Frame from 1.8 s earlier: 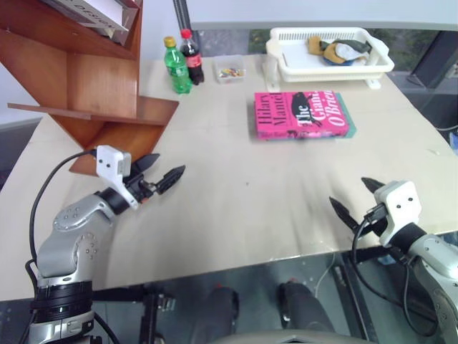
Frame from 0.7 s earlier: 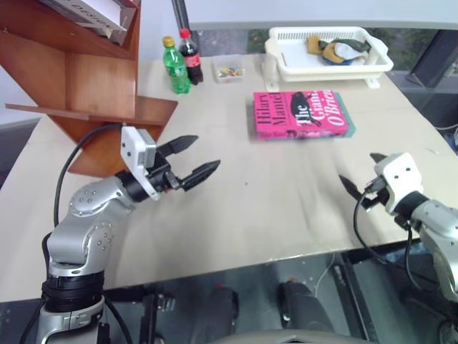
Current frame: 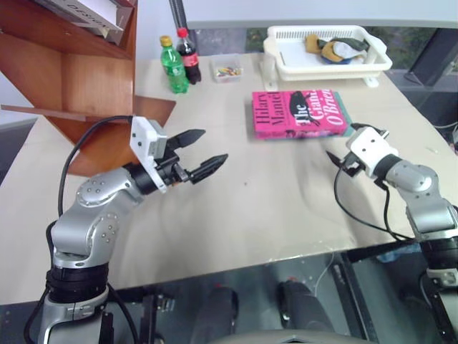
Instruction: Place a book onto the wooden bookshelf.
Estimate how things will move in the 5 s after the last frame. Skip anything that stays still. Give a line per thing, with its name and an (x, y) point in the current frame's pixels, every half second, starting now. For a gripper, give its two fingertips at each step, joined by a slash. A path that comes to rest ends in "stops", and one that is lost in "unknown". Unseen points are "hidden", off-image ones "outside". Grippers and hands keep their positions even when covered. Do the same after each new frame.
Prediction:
left gripper: (205, 131)/(228, 155) (210, 133)/(231, 158) (208, 134)/(230, 158) (208, 133)/(230, 157) (202, 134)/(227, 157) (205, 133)/(230, 154) (216, 133)/(240, 144) (235, 131)/(254, 124) (249, 131)/(264, 121) (263, 132)/(274, 119) (269, 131)/(278, 117)
right gripper: (326, 150)/(351, 125) (326, 149)/(348, 124) (360, 139)/(380, 122) (354, 123)/(372, 112) (346, 129)/(359, 118) (338, 137)/(352, 124) (336, 151)/(356, 134) (332, 163)/(358, 140) (333, 174)/(363, 150) (335, 184)/(369, 159) (337, 188)/(372, 162)

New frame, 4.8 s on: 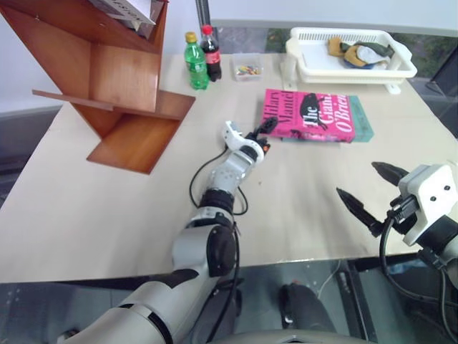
pink hardcover book: (308, 115) (308, 114) (309, 114) (310, 114) (308, 102) (305, 90) (283, 89) (255, 72) (211, 59) (175, 99) (156, 84)
left gripper: (268, 132)/(278, 118) (270, 130)/(278, 117) (271, 127)/(278, 117) (273, 125)/(278, 115) (264, 107)/(270, 101) (255, 88)/(262, 87) (240, 80)/(252, 88) (230, 67)/(238, 93) (199, 70)/(197, 100) (168, 102)/(168, 131) (119, 90)/(119, 118)
right gripper: (336, 188)/(371, 163) (337, 187)/(373, 162) (338, 187)/(375, 162) (339, 187)/(376, 161) (337, 183)/(374, 157) (335, 178)/(372, 153) (335, 169)/(372, 144) (332, 159)/(365, 135) (321, 152)/(348, 126) (301, 143)/(323, 113) (289, 140)/(308, 103)

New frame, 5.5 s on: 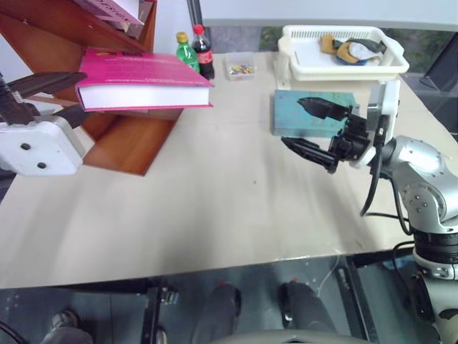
pink hardcover book: (142, 78) (123, 97) (70, 91) (68, 89) (78, 91) (80, 97) (85, 91) (85, 88) (75, 95) (75, 102) (75, 104)
left gripper: (87, 75)/(92, 109) (65, 102)/(71, 136) (21, 98)/(28, 131) (65, 89)/(74, 114) (98, 72)/(114, 106) (99, 73)/(131, 122) (115, 78)/(143, 117) (114, 71)/(134, 98) (108, 88)/(126, 115) (92, 84)/(120, 125) (91, 83)/(123, 129)
right gripper: (281, 138)/(297, 100) (278, 138)/(293, 102) (275, 138)/(289, 101) (271, 139)/(285, 100) (271, 142)/(289, 104) (278, 144)/(297, 106) (280, 144)/(300, 106) (282, 143)/(303, 105) (285, 141)/(305, 103) (285, 143)/(305, 100) (286, 143)/(304, 97)

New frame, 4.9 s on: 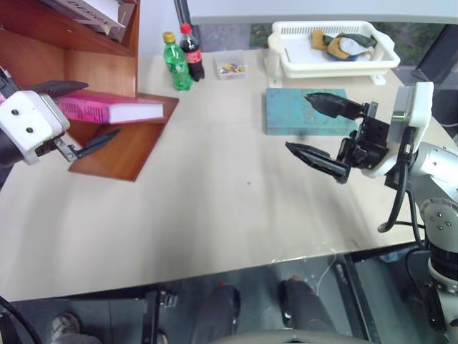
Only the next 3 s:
pink hardcover book: (75, 104) (74, 105) (74, 105) (87, 97) (82, 99) stops
left gripper: (89, 85)/(120, 130) (102, 79)/(136, 128) (162, 99)/(190, 153) (180, 137)/(185, 139) (169, 100)/(174, 102) (161, 97)/(166, 98) (206, 132)/(211, 135)
right gripper: (286, 143)/(304, 97) (286, 144)/(304, 97) (287, 145)/(305, 97) (289, 146)/(308, 100) (288, 145)/(308, 99) (289, 146)/(310, 101) (296, 152)/(319, 117)

